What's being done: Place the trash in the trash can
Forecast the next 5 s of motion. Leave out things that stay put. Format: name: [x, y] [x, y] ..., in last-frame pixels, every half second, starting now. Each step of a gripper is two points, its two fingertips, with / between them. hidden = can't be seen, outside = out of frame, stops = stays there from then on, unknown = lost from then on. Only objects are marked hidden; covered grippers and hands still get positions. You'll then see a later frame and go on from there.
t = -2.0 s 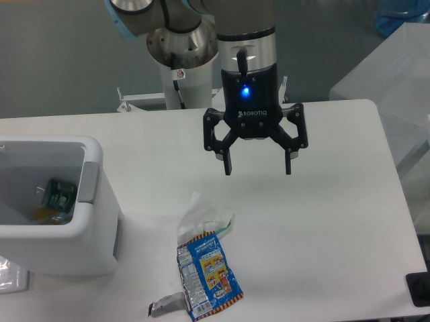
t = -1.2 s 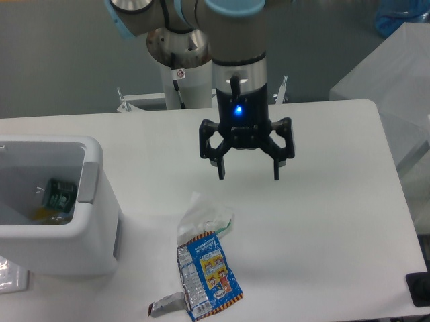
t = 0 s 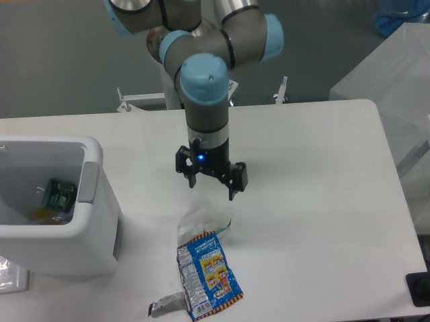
white and green plastic wrapper: [204, 220] [204, 220] [205, 226] [207, 232] [196, 239] [177, 250] [136, 246] [66, 216] hidden hidden hidden
blue snack bag: [206, 278] [206, 278] [216, 283] [227, 288] [230, 290] stops
gripper: [233, 196]/[196, 185] [217, 212]/[185, 197] [213, 217]/[189, 205] [203, 214]/[199, 212] [195, 213]/[192, 212] [176, 224]/[171, 223] [153, 226]/[146, 225] [64, 177]/[56, 173] [28, 162]/[17, 158] [49, 167]/[9, 147] [184, 218]/[130, 203]

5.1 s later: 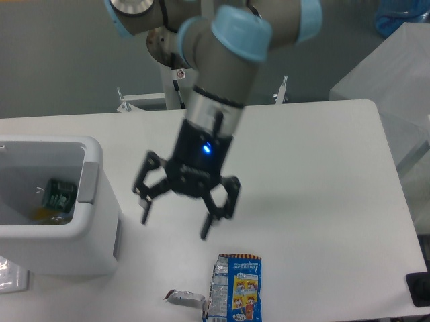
blue snack bag: [232, 290] [232, 290] [232, 290] [232, 290] [232, 290] [232, 290] [232, 290] [232, 290] [230, 291] [227, 291] [218, 291]
gripper: [204, 233]/[150, 219] [238, 277]/[190, 272] [233, 288]/[189, 290] [225, 295]/[184, 296] [221, 295]/[181, 299] [219, 296]/[181, 305] [220, 298]/[182, 309] [215, 300]/[185, 309] [202, 301]/[189, 305] [193, 303]/[193, 303] [191, 302]/[191, 302]

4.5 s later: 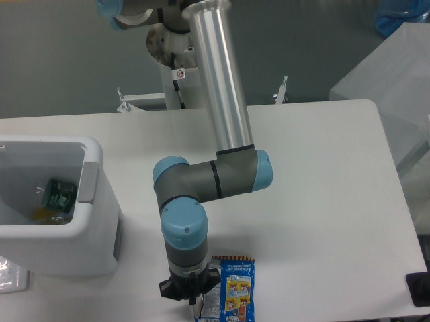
blue snack bag: [227, 291] [218, 291] [204, 292] [178, 299] [207, 268] [184, 221] [130, 159] [78, 123] [43, 119] [35, 149] [41, 186]
gripper: [193, 303]/[193, 303] [191, 302]/[191, 302] [181, 297]/[181, 297] [177, 284]/[177, 284] [200, 254]/[200, 254] [177, 196]/[177, 196] [103, 109]/[103, 109] [38, 53]/[38, 53] outside [5, 97]/[5, 97] [15, 158]/[4, 151]

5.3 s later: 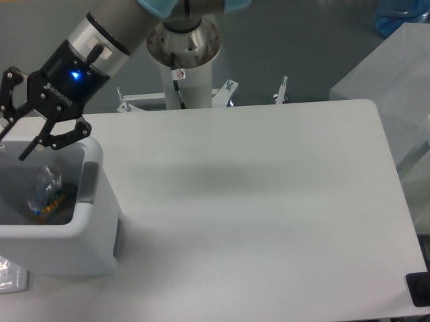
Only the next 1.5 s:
gripper: [30, 160]/outside [100, 166]/[41, 130] [222, 180]/[164, 156] [262, 160]/[208, 149]

